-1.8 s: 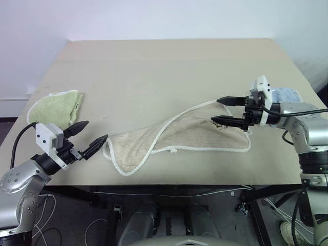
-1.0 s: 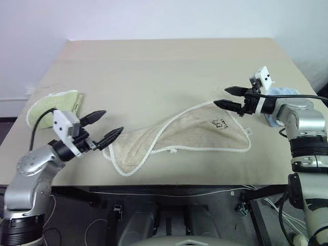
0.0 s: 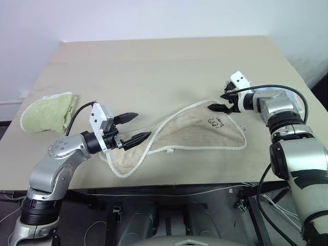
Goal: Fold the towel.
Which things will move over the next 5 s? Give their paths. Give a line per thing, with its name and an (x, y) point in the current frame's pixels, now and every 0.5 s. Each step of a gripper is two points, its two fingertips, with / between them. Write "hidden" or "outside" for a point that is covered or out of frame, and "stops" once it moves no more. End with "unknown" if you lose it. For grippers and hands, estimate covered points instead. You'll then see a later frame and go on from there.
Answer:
beige towel with white trim: (175, 135) (175, 135) (175, 135) (174, 135) (179, 129) (181, 119) (182, 113) (181, 114) (179, 117) (177, 117) (172, 107)
left gripper: (138, 114)/(151, 132) (134, 122)/(147, 140) (130, 122)/(143, 140) (130, 123)/(143, 141) (129, 119)/(143, 138) (140, 125)/(154, 144) (146, 137)/(157, 159) (143, 152)/(150, 173) (140, 152)/(143, 163) (131, 129)/(134, 135) (114, 93)/(116, 96)
right gripper: (220, 96)/(208, 107) (213, 98)/(199, 109) (217, 98)/(203, 107) (212, 101)/(208, 107) (218, 83)/(219, 86) (225, 63)/(227, 66) (230, 51)/(232, 54) (230, 54)/(232, 57) (230, 60)/(232, 62) (231, 60)/(233, 63) (235, 59)/(237, 61)

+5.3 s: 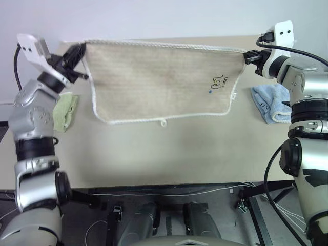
beige towel with white trim: (161, 80) (161, 55) (165, 113) (168, 130) (166, 131) (162, 129) (163, 130) (164, 134) (159, 146) (162, 146) (162, 146)
left gripper: (84, 43)/(86, 45) (82, 34)/(84, 36) (91, 112)/(93, 115) (83, 140)/(85, 142) (82, 131)/(84, 134) (84, 119)/(86, 121) (85, 124)/(88, 126) (80, 144)/(82, 146) (67, 155)/(69, 158) (83, 150)/(85, 153) (89, 155)/(91, 157)
right gripper: (244, 54)/(245, 56) (253, 42)/(254, 45) (254, 100)/(252, 104) (262, 130)/(260, 133) (255, 131)/(253, 135) (243, 115)/(241, 118) (242, 118)/(240, 121) (266, 133)/(265, 136) (290, 145)/(289, 148) (252, 138)/(253, 146) (226, 157)/(234, 187)

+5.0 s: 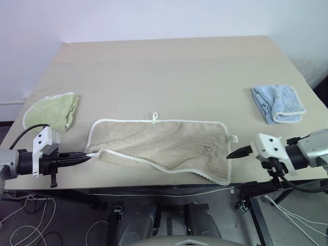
left gripper: (89, 155)/(91, 157) (91, 149)/(93, 151) (89, 151)/(91, 154) (87, 155)/(89, 158) (85, 157)/(87, 160) (82, 166)/(84, 169) (78, 172)/(80, 175) (80, 156)/(83, 159) (83, 141)/(85, 143) (86, 134)/(89, 138) (87, 130)/(94, 138)
right gripper: (226, 157)/(234, 187) (213, 164)/(220, 192) (217, 169)/(220, 185) (223, 171)/(222, 176) (232, 150)/(230, 155) (241, 143)/(238, 148) (247, 149)/(244, 154) (238, 141)/(235, 146) (229, 133)/(226, 137) (222, 129)/(219, 134) (217, 128)/(215, 137)

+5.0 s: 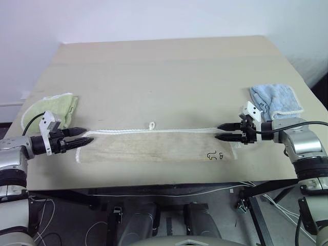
beige towel with white trim: (156, 147) (156, 147) (157, 147) (156, 147) (156, 147) (157, 147) (161, 147) (163, 147) (165, 147) (166, 147) (168, 147)
left gripper: (87, 130)/(94, 138) (81, 110)/(94, 127) (132, 120)/(142, 140) (146, 127)/(154, 149) (142, 131)/(150, 153) (146, 127)/(154, 150) (145, 130)/(152, 153) (142, 134)/(149, 157) (140, 139)/(147, 161) (140, 140)/(147, 163) (164, 106)/(168, 117)
right gripper: (217, 128)/(215, 137) (240, 121)/(232, 125) (244, 148)/(239, 141) (237, 160)/(231, 154) (232, 159)/(223, 150) (230, 156)/(225, 152) (225, 154)/(221, 153) (216, 152)/(213, 153) (206, 152)/(203, 157) (199, 149)/(196, 162) (206, 132)/(204, 135)

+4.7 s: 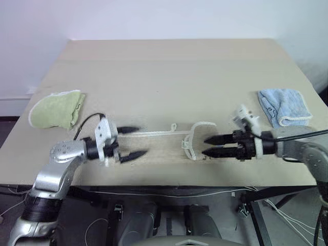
left gripper: (141, 129)/(148, 151) (179, 91)/(181, 94) (196, 119)/(199, 122) (208, 140)/(211, 142) (208, 131)/(210, 134) (164, 118)/(172, 127) (120, 131)/(135, 139) (109, 160)/(119, 158) (106, 166)/(112, 160) (105, 164)/(114, 153) (106, 164)/(111, 156)
right gripper: (204, 141)/(202, 152) (208, 126)/(206, 123) (208, 125)/(205, 121) (202, 128)/(199, 124) (194, 135)/(192, 132) (191, 123)/(186, 132) (186, 114)/(178, 132) (179, 116)/(173, 135) stops

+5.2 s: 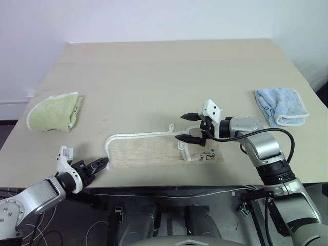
beige towel with white trim: (165, 148) (165, 148) (168, 147) (173, 147) (169, 147) stops
left gripper: (106, 164)/(109, 159) (104, 169)/(107, 165) (107, 169)/(111, 158) (112, 164)/(117, 152) (125, 164)/(132, 153) (121, 164)/(130, 149) (115, 165)/(124, 149) (112, 165)/(121, 148) (109, 165)/(118, 148) (112, 166)/(119, 153) (113, 165)/(116, 157)
right gripper: (180, 117)/(175, 137) (182, 118)/(176, 138) (183, 119)/(178, 139) (183, 121)/(178, 142) stops

